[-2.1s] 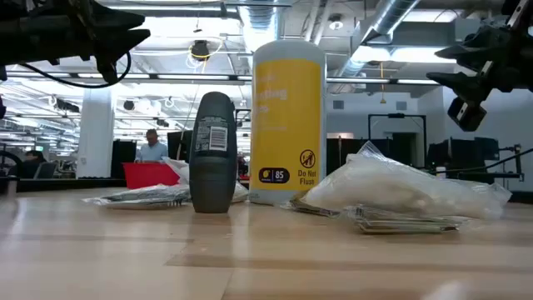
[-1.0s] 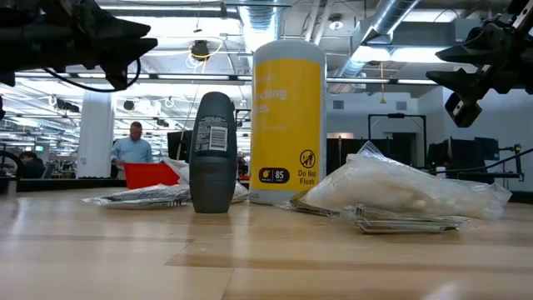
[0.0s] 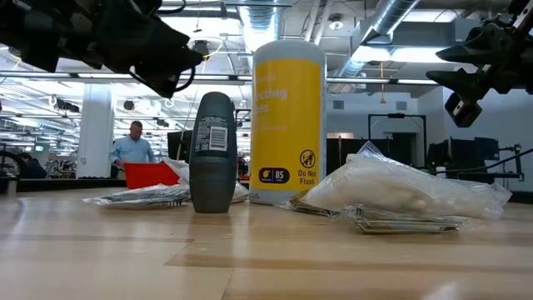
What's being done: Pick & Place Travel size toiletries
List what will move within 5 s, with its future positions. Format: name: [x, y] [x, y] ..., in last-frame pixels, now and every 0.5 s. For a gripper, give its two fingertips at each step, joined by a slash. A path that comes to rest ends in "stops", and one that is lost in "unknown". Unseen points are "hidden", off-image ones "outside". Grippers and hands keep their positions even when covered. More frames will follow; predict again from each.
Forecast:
dark gray roll-on deodorant: [213, 152] [213, 152] [213, 152] [213, 152] [213, 152] [213, 118] [212, 74] [211, 30] hidden [277, 1] [297, 2]
robot's left gripper: [200, 58]/[187, 43] [217, 86]/[198, 63] [224, 108]/[209, 90] [237, 140]/[223, 130] [235, 150]/[223, 143] [232, 148]/[224, 143] [233, 126]/[225, 118] [231, 33]/[222, 14] outside outside outside
robot's right gripper: [434, 61]/[426, 76] [434, 61]/[426, 76] [434, 61]/[426, 76] [434, 61]/[426, 76] [434, 61]/[426, 76] [434, 61]/[426, 76] [433, 61]/[425, 76] [434, 48]/[425, 63] [437, 22]/[426, 37] [417, 5]/[408, 16] outside/[365, 4]

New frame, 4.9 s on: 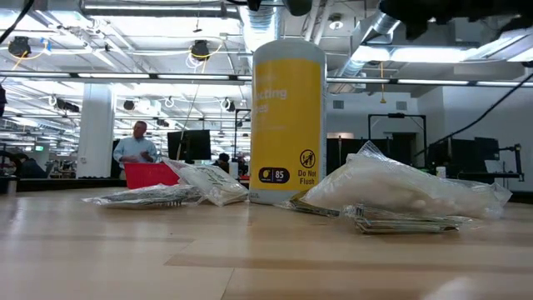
dark gray roll-on deodorant: [297, 2] [297, 2] [297, 3] [297, 3] [297, 3] [297, 2] [298, 4] [311, 11] [334, 46] [359, 88] [383, 129]
robot's left gripper: outside outside outside outside outside outside outside [279, 4]/outside [270, 24]/[273, 14] stops
robot's right gripper: outside/[375, 3] outside/[330, 6] outside/[311, 4] outside/[289, 6] outside/[275, 3] outside/[276, 6] [278, 3]/[279, 14] [299, 26]/[301, 36] [318, 72]/[322, 77] [350, 116]/[357, 119] [380, 145]/[389, 146]

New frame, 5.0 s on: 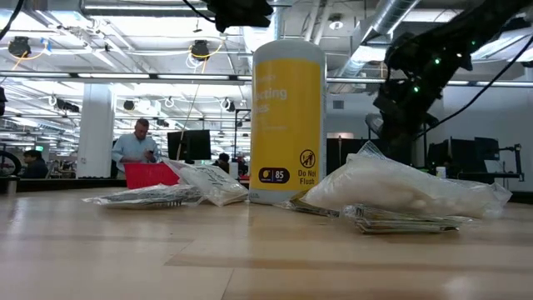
robot's left gripper: [269, 25]/[272, 16] [270, 23]/[273, 14] [270, 23]/[273, 14] [270, 23]/[273, 14] [269, 24]/[273, 16] [263, 39]/[268, 32] [250, 80]/[255, 75] [243, 96]/[246, 94] [248, 128]/[254, 126] [252, 146]/[260, 146] [260, 156]/[269, 157]
robot's right gripper: [380, 145]/[389, 146] [385, 164]/[395, 165] [387, 178]/[398, 178] [385, 178]/[397, 178] [386, 171]/[392, 172] [376, 143]/[382, 144] [367, 123]/[371, 125] [353, 108]/[356, 111] [347, 99]/[350, 103] stops

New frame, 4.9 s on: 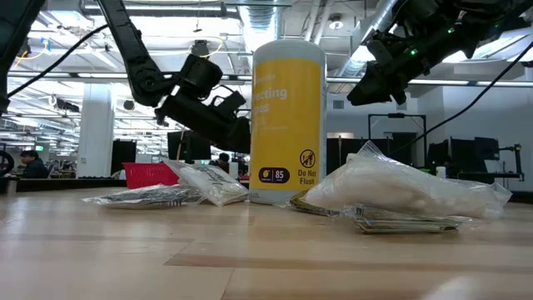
dark gray roll-on deodorant: hidden hidden hidden hidden hidden [250, 71] [261, 48] [278, 24] [297, 19] [306, 13] [306, 14]
robot's left gripper: [258, 153]/[266, 154] [260, 172]/[269, 174] [263, 169]/[270, 171] [264, 169]/[269, 171] [265, 153]/[271, 154] [257, 83]/[261, 80] [263, 43]/[266, 36] [281, 22]/[284, 13] [305, 14]/[309, 4] [308, 4]/outside [308, 3]/outside
robot's right gripper: [347, 99]/[350, 103] [347, 99]/[350, 103] [346, 98]/[349, 102] [346, 98]/[349, 102] [346, 99]/[349, 102] [345, 97]/[348, 101] [331, 60]/[332, 66] [328, 16]/[327, 24] [330, 7]/[326, 24] [318, 8]/[315, 24] [289, 12]/[289, 27]

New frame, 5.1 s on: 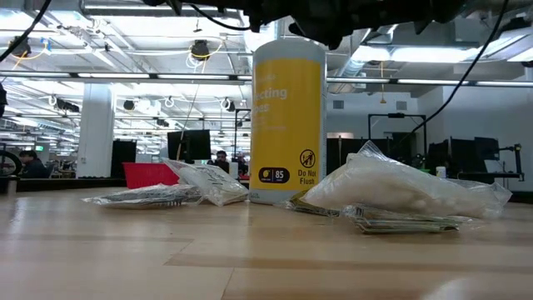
dark gray roll-on deodorant: [306, 14] [306, 14] [306, 14] [309, 15] [327, 25] [343, 72] [368, 109] [383, 133] hidden hidden hidden
robot's left gripper: [308, 3]/outside [308, 5]/outside [308, 6]/outside [305, 12]/outside [285, 19]/[293, 9] [250, 24]/[256, 14] [240, 36]/[245, 27] stops
robot's right gripper: [288, 13]/[288, 28] [289, 16]/[289, 27] [289, 17]/[289, 28] [290, 20]/[290, 31] [315, 44]/[317, 53] [335, 89]/[341, 94] [366, 123]/[375, 126] [388, 150]/[399, 152] [389, 174]/[400, 175] [388, 177]/[404, 178] [388, 170]/[402, 171]

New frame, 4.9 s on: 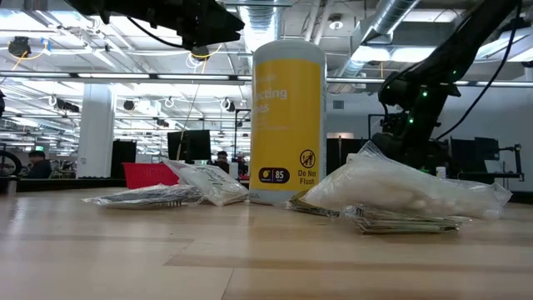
small white plastic packet: [210, 182] [210, 182] [210, 182] [210, 182] [210, 182] [210, 183] [209, 183] [209, 184] [208, 176] [212, 131] [214, 73]
robot's left gripper: [240, 36]/[245, 28] [240, 37]/[244, 28] [231, 67]/[234, 60] [206, 102]/[208, 91] [162, 157]/[169, 143] [168, 174]/[176, 158] [175, 191]/[184, 175] [179, 184]/[180, 183] [185, 173]/[185, 173] [196, 110]/[196, 110] [200, 53]/[200, 53]
robot's right gripper: [390, 175]/[403, 176] [389, 158]/[404, 160] [373, 133]/[384, 138] [366, 117]/[374, 123] [362, 112]/[368, 118] [359, 110]/[365, 115] [359, 109]/[365, 115] [359, 111]/[365, 117] [358, 115]/[364, 120] [358, 115]/[364, 120] [356, 112]/[361, 117]

